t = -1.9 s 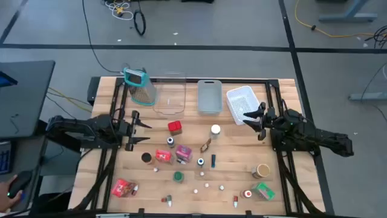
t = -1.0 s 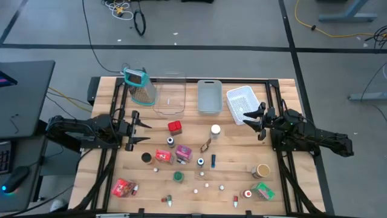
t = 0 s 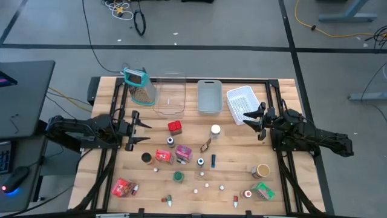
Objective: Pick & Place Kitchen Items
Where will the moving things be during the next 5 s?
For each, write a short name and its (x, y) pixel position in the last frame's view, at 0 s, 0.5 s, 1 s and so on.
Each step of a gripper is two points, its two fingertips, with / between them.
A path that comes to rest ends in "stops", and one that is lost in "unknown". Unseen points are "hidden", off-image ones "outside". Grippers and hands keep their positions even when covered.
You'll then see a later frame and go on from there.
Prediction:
robot's left gripper: (152, 128)/(150, 138) (152, 128)/(150, 138) (152, 128)/(150, 138) (152, 128)/(150, 138) (152, 128)/(150, 138) (151, 128)/(150, 138) (150, 131)/(147, 141) (148, 121)/(146, 131) (159, 124)/(157, 134) (168, 143)/(165, 153) (166, 148)/(164, 154)
robot's right gripper: (243, 120)/(243, 114) (243, 120)/(243, 114) (243, 120)/(243, 114) (243, 120)/(243, 114) (243, 120)/(243, 114) (243, 120)/(243, 114) (244, 114)/(246, 107) (267, 89)/(271, 85) (254, 101)/(254, 95) (234, 105)/(235, 100) (235, 104)/(236, 98)

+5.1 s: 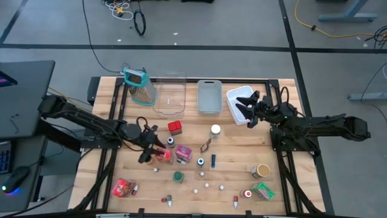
small red carton: (164, 156) (167, 157) (169, 137) (171, 102) (171, 86) (168, 83) (166, 83) (164, 84) stops
robot's left gripper: (166, 148)/(164, 153) (165, 151)/(165, 151) (170, 130)/(170, 131) (171, 94)/(171, 94) (172, 83)/(173, 83) (168, 80)/(168, 80) (163, 77)/(166, 78) (172, 75)/(176, 77) (195, 100)/(196, 103) (193, 143)/(192, 147) (184, 144)/(185, 149)

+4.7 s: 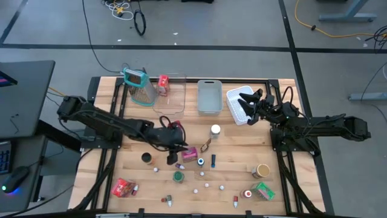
purple carton: (189, 154) (190, 154) (191, 153) (193, 138) (191, 115) (184, 104) (176, 94) (171, 88) stops
robot's left gripper: (186, 145)/(187, 149) (185, 146)/(186, 152) (186, 147)/(186, 148) (192, 139)/(192, 139) (186, 101)/(186, 101) (174, 88)/(174, 88) (170, 88)/(171, 88) (167, 83)/(169, 84) (175, 81)/(178, 83) (179, 93)/(182, 96) (167, 129)/(168, 133)

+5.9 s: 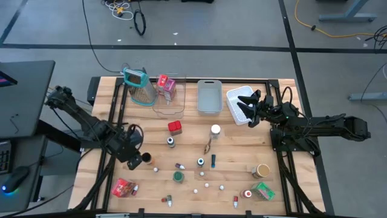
red carton: (123, 188) (123, 188) (123, 188) (124, 187) (125, 185) (131, 153) (145, 118) (160, 102) (158, 99) (161, 104) (161, 102)
robot's left gripper: (140, 155)/(141, 158) (123, 174)/(126, 177) (114, 185)/(116, 188) (118, 183)/(120, 185) (122, 181)/(122, 181) (123, 148)/(123, 148) (142, 118)/(142, 118) (156, 103)/(156, 103) (160, 101)/(160, 102) (159, 104)/(161, 105) (152, 98)/(157, 99)

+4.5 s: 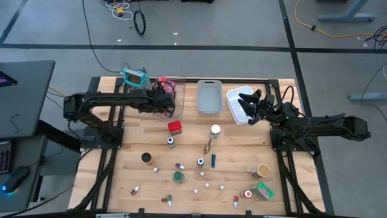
green carton: (263, 191) (263, 191) (263, 191) (263, 191) (263, 191) (263, 191) (263, 191) (263, 191) (263, 191) (262, 190) (259, 180)
robot's left gripper: (159, 104)/(161, 105) (152, 98)/(157, 99) (152, 94)/(156, 96) (152, 92)/(157, 95) (167, 110)/(170, 114) (184, 133)/(184, 138) (184, 132)/(184, 137) (184, 132)/(185, 137) (187, 127)/(187, 132) stops
robot's right gripper: (238, 99)/(239, 94) (238, 99)/(239, 94) (238, 99)/(239, 94) (237, 100)/(238, 94) (236, 105)/(236, 98) (226, 121)/(225, 113) (234, 152)/(232, 145) (259, 178)/(263, 173) (269, 196)/(275, 191) (268, 193)/(272, 188) (266, 184)/(266, 184)

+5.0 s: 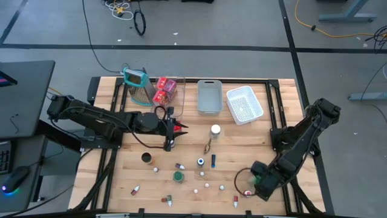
green carton: (259, 180) (233, 150) (210, 143) (205, 136) (199, 128) (198, 123) (198, 121) (198, 119) (196, 114) (182, 105) (171, 101)
flat brown packet: (207, 147) (207, 147) (201, 144) (197, 144) (194, 145) stops
robot's left gripper: (188, 127)/(188, 132) (188, 127)/(188, 132) (191, 124)/(191, 129) (191, 121)/(192, 125) (197, 126)/(198, 130) (200, 123)/(201, 128) (202, 123)/(202, 129) (199, 122)/(199, 123) (197, 118)/(197, 118) (177, 103)/(178, 103) (168, 107)/(169, 107)
robot's right gripper: (266, 184)/(266, 184) (243, 152)/(243, 152) (224, 141)/(224, 141) (211, 129)/(211, 129) (205, 125)/(204, 125) (207, 124)/(207, 124) (206, 123)/(206, 123) (205, 123)/(205, 122) (207, 118)/(207, 115) (219, 122)/(219, 119) (215, 119)/(216, 117)

